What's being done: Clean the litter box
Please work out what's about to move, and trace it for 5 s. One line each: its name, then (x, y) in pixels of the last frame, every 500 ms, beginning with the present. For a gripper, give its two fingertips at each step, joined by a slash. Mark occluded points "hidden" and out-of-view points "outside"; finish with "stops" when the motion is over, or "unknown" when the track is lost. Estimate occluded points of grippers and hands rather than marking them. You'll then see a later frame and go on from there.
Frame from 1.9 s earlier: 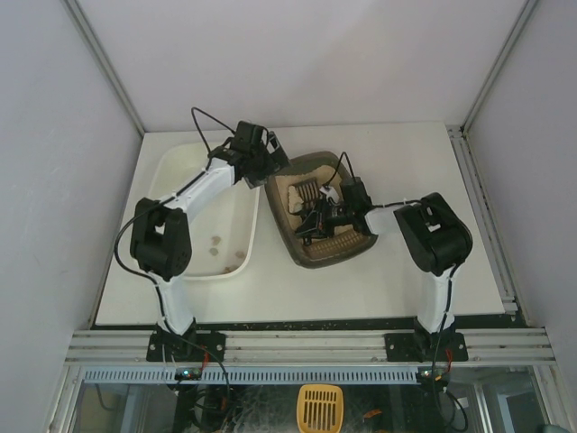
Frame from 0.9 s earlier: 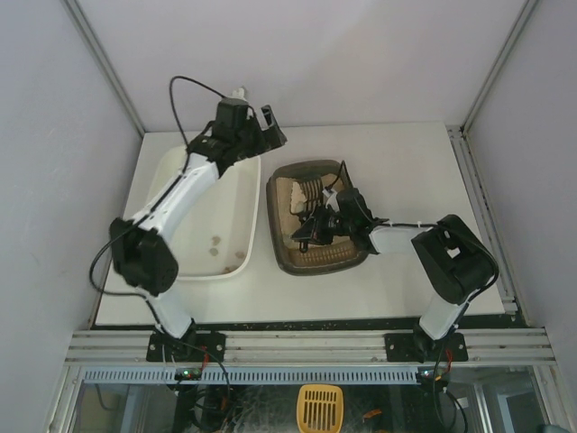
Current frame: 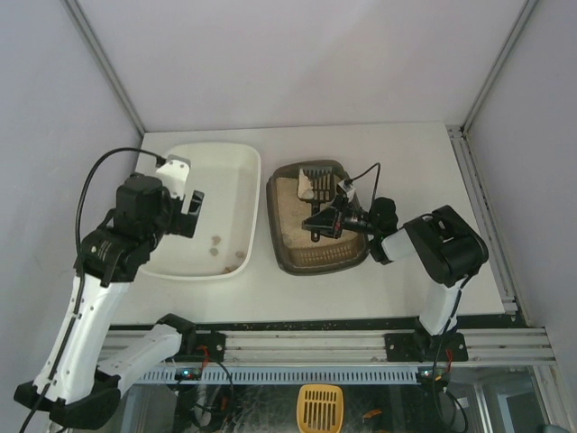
black slotted scoop: (316, 194) (321, 209) (321, 209) (322, 201) (322, 196) (321, 193) (289, 177) (248, 193) (222, 222) (228, 219) (300, 192)
greyish litter clump: hidden (314, 211) (315, 210) (319, 200) (316, 195) (318, 188) (283, 179) (243, 202) hidden (240, 258) (240, 258)
robot's left gripper: (151, 201)/(190, 212) (155, 219)/(191, 230) (159, 222)/(195, 233) (161, 222)/(196, 234) (156, 223)/(192, 233) (158, 224)/(193, 234) (142, 222)/(177, 223) (127, 219)/(154, 208) (120, 215)/(146, 202) (119, 214)/(145, 201) (176, 186)/(207, 185)
robot's right gripper: (303, 221)/(303, 223) (309, 240)/(309, 241) (312, 232)/(312, 234) (308, 230)/(308, 231) (307, 224)/(307, 226) (311, 225)/(311, 227) (285, 219)/(286, 220) (247, 233)/(250, 232) (256, 250)/(258, 248) (253, 245)/(255, 243) (307, 210)/(310, 210)

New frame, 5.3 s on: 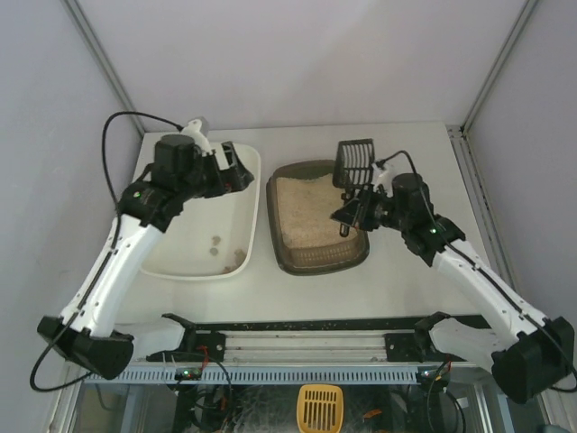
brown litter box with sand: (317, 217) (317, 217) (317, 217) (318, 216) (321, 231) (327, 241) stops
black slotted scoop: (352, 175) (368, 182) (382, 187) (392, 184) (400, 205) (390, 234) (356, 245) (330, 245) (322, 237) (314, 234) (307, 236)
greyish litter clump: (287, 240) (287, 240) (287, 239) (285, 228) (292, 220) (303, 217) stops
robot's left gripper: (222, 182)/(252, 176) (264, 197)/(293, 193) (270, 196)/(292, 196) (289, 182)/(292, 183) (325, 185)/(326, 187) (354, 183)/(360, 208) (314, 127)/(336, 144) (285, 178)/(306, 176) (289, 179)/(306, 171) (285, 182)/(300, 173) (284, 187)/(299, 178)
robot's right gripper: (332, 217)/(334, 217) (353, 222)/(355, 223) (357, 225)/(358, 225) (365, 220)/(367, 220) (373, 233)/(375, 234) (367, 271)/(368, 273) (327, 284)/(329, 287) (303, 263)/(305, 266) (288, 254)/(290, 257) (281, 247)/(282, 250) (283, 252)/(284, 254)

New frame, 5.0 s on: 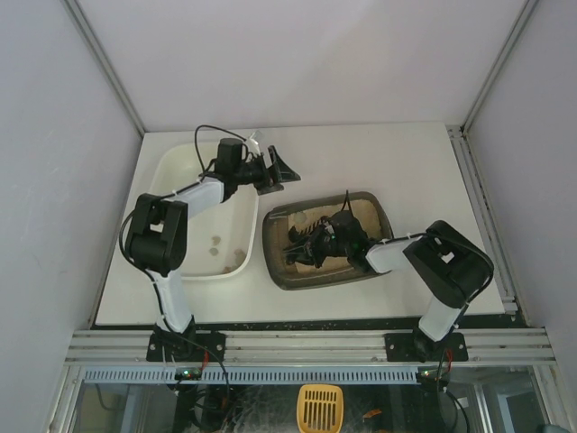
brown litter box with sand: (327, 241) (327, 241) (329, 243) (335, 250) stops
black slotted scoop: (307, 236) (303, 234) (314, 235) (326, 240) (329, 237) (335, 238) (349, 257) (350, 250) (355, 241) (364, 231) (359, 227)
greyish litter clump: (299, 217) (296, 223) (307, 226) (319, 230) (322, 227) (328, 226) (342, 246) (343, 236) (349, 226) (359, 229) (355, 218)
robot's left gripper: (284, 187)/(299, 178) (283, 190)/(298, 182) (282, 191)/(298, 183) (279, 194)/(295, 186) (275, 194)/(293, 187) (271, 198)/(290, 192) (268, 203)/(288, 198) (247, 195)/(271, 197) (227, 197)/(255, 202) (218, 200)/(247, 206) (216, 195)/(244, 202)
robot's right gripper: (283, 252)/(284, 254) (284, 258)/(285, 260) (300, 263)/(301, 265) (310, 271)/(311, 272) (312, 268)/(314, 269) (317, 268)/(318, 270) (328, 290)/(329, 291) (327, 288)/(329, 288) (332, 275)/(333, 275) (340, 261)/(340, 262) (337, 259)/(338, 260)

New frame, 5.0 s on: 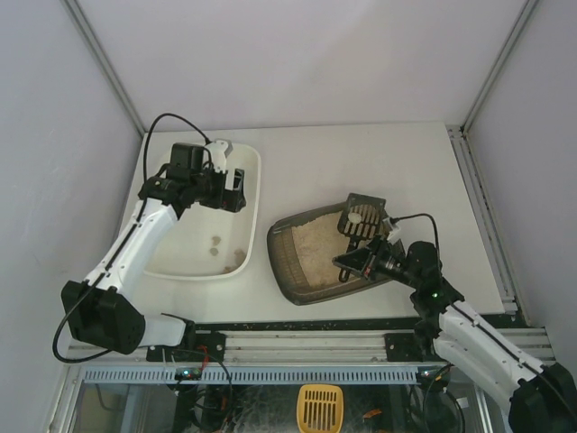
black slotted scoop: (359, 226) (336, 220) (291, 203) (219, 197) (212, 221) (273, 188) (359, 169) (420, 178) (449, 182) (440, 184) (442, 191)
greyish litter clump: (354, 217) (328, 216) (283, 206) (215, 197) hidden (213, 266) (210, 268) (210, 268) hidden hidden hidden
robot's left gripper: (216, 196)/(244, 202) (195, 178)/(223, 182) (131, 179)/(162, 172) (106, 200)/(129, 179) (99, 200)/(124, 178) (111, 190)/(141, 176) (239, 200)/(260, 224) (302, 250)/(308, 282) (321, 268)/(324, 298) (315, 288)/(315, 289) (301, 269)/(300, 270)
robot's right gripper: (333, 260)/(333, 261) (325, 263)/(325, 263) (275, 239)/(277, 240) (223, 243)/(226, 242) (244, 244)/(247, 242) (266, 237)/(268, 235) (347, 215)/(350, 216) (388, 215)/(390, 216) (408, 216)/(409, 217) (403, 218)/(404, 220) (405, 222)/(407, 224)

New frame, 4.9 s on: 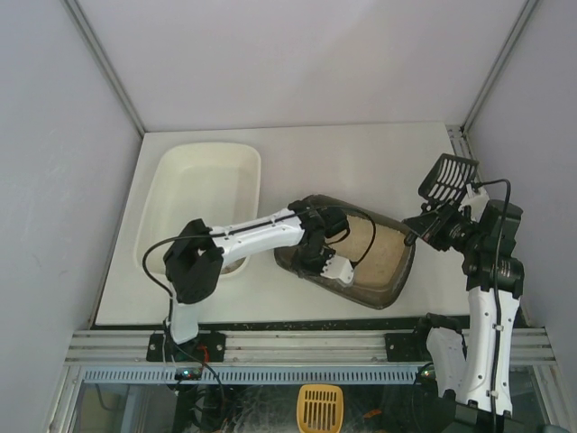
brown litter box with sand: (346, 252) (327, 243) (332, 258) (341, 258) stops
black slotted scoop: (444, 189) (427, 211) (406, 208) (401, 207) (384, 212) (369, 220) (343, 243) (324, 255) (318, 246) stops
robot's left gripper: (303, 272)/(302, 274) (279, 251)/(277, 252) (277, 251)/(275, 251) (287, 242)/(285, 242) (303, 229)/(289, 236) (322, 183)/(306, 213) (308, 135)/(321, 152) (323, 146)/(333, 151) (318, 161)/(322, 158) (314, 171)/(322, 166) (311, 182)/(321, 179)
robot's right gripper: (405, 222)/(407, 223) (393, 241)/(395, 242) (379, 240)/(381, 241) (374, 241)/(376, 242) (363, 250)/(365, 251) (354, 252)/(356, 253) (326, 277)/(327, 279) (305, 268)/(307, 270) (298, 265)/(299, 267) (299, 261)/(300, 263) (307, 264)/(308, 266)

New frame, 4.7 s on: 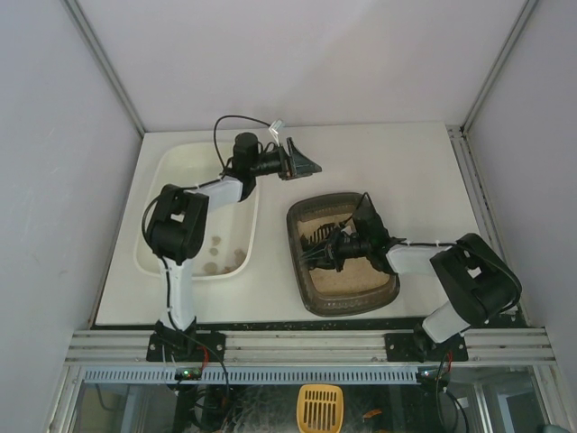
robot's left gripper: (312, 173)/(321, 169) (312, 189)/(322, 186) (312, 190)/(323, 188) (314, 191)/(325, 189) (314, 186)/(325, 184) (311, 186)/(321, 183) (313, 184)/(320, 176) (309, 181)/(316, 173) (309, 179)/(315, 172) (306, 182)/(314, 175) (304, 185)/(313, 179)
robot's right gripper: (301, 260)/(302, 262) (310, 274)/(312, 276) (314, 277)/(315, 279) (306, 267)/(307, 269) (300, 262)/(302, 264) (308, 265)/(310, 267) (302, 258)/(304, 261) (297, 252)/(299, 255) (297, 251)/(298, 254) (296, 251)/(296, 253) (309, 268)/(310, 270)

